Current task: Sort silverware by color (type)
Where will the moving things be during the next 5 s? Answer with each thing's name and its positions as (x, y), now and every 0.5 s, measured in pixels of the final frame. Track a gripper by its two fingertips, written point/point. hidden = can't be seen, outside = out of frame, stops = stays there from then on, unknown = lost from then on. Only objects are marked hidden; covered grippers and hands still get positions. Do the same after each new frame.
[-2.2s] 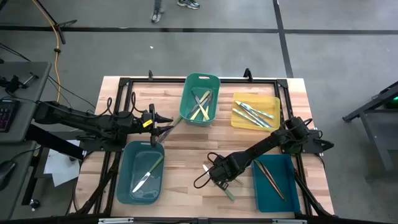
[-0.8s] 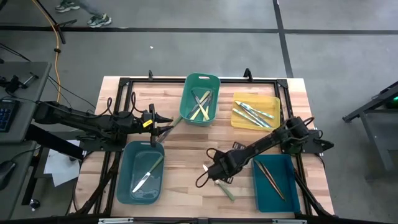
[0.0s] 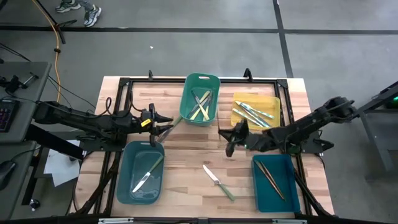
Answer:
wooden chopstick: (218, 127) (211, 121) (211, 121) (211, 121) (208, 127) (202, 136) hidden hidden hidden hidden hidden
robot's right gripper: (219, 132)/(219, 131) (211, 122)/(211, 122) (211, 123)/(211, 123) (211, 123)/(211, 123) (211, 123)/(211, 123) (197, 153)/(196, 148) (197, 149)/(199, 142) (195, 151)/(196, 144) (195, 148)/(196, 145) stops

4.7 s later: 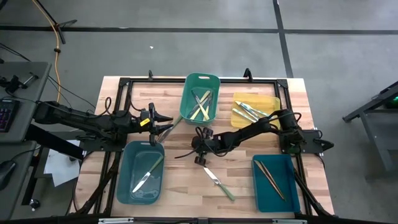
wooden chopstick: hidden hidden hidden hidden hidden hidden (198, 128) (198, 128) (215, 140) (244, 160) (268, 177)
robot's right gripper: (196, 147)/(196, 146) (196, 147)/(196, 146) (195, 147)/(195, 146) (194, 144)/(194, 144) (205, 141)/(205, 140) (216, 143)/(216, 142) (205, 134)/(205, 134) (201, 130)/(201, 129) (213, 139)/(213, 138) (252, 164)/(252, 164) (273, 171)/(274, 171)

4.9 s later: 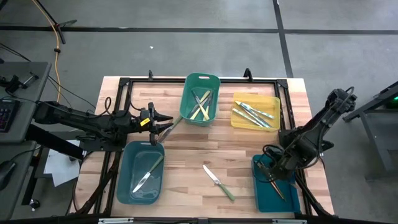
wooden chopstick: (267, 176) (270, 179) stops
robot's right gripper: (272, 172)/(273, 172) (270, 174)/(271, 174) (270, 178)/(270, 177) (269, 180)/(271, 178) (262, 171)/(264, 169) (233, 137)/(235, 134) (209, 134)/(210, 127) (208, 121)/(210, 113) (207, 123)/(210, 116) stops

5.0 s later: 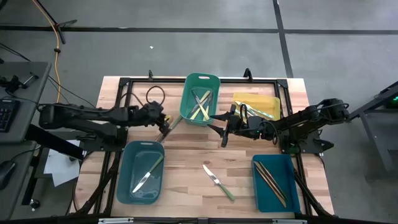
robot's left gripper: (166, 115)/(169, 118) (164, 124)/(167, 127) (163, 124)/(165, 127) (161, 120)/(163, 124) (160, 120)/(160, 121) (162, 117)/(162, 117) (162, 119)/(162, 119) (155, 127)/(157, 129) (154, 126)/(157, 129) (153, 127)/(155, 130) (153, 127)/(153, 128)

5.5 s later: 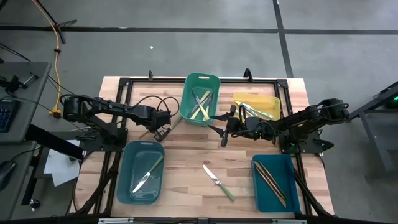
robot's left gripper: (153, 126)/(153, 127) (155, 124)/(155, 125) (155, 120)/(155, 120) (155, 122)/(157, 125) (157, 119)/(158, 123) (155, 122)/(153, 126) (155, 126)/(152, 129) (157, 124)/(154, 126) (160, 121)/(159, 122) (158, 122)/(158, 122) (164, 123)/(164, 123)

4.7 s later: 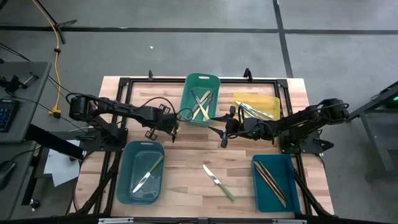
robot's left gripper: (161, 122)/(161, 122) (167, 127)/(167, 129) (171, 129)/(168, 134) (172, 131)/(169, 136) (170, 133)/(169, 134) (170, 132)/(169, 132) (170, 128)/(170, 129) (177, 126)/(177, 126) (183, 118)/(183, 119) (179, 122)/(179, 122) (182, 123)/(182, 124)
robot's right gripper: (208, 127)/(210, 119) (208, 127)/(210, 119) (208, 126)/(210, 119) (208, 126)/(210, 119) (208, 127)/(210, 119) (208, 127)/(210, 119) (208, 126)/(210, 119) (208, 127)/(210, 119) (208, 127)/(210, 119) (207, 126)/(209, 118) (204, 133)/(204, 125)

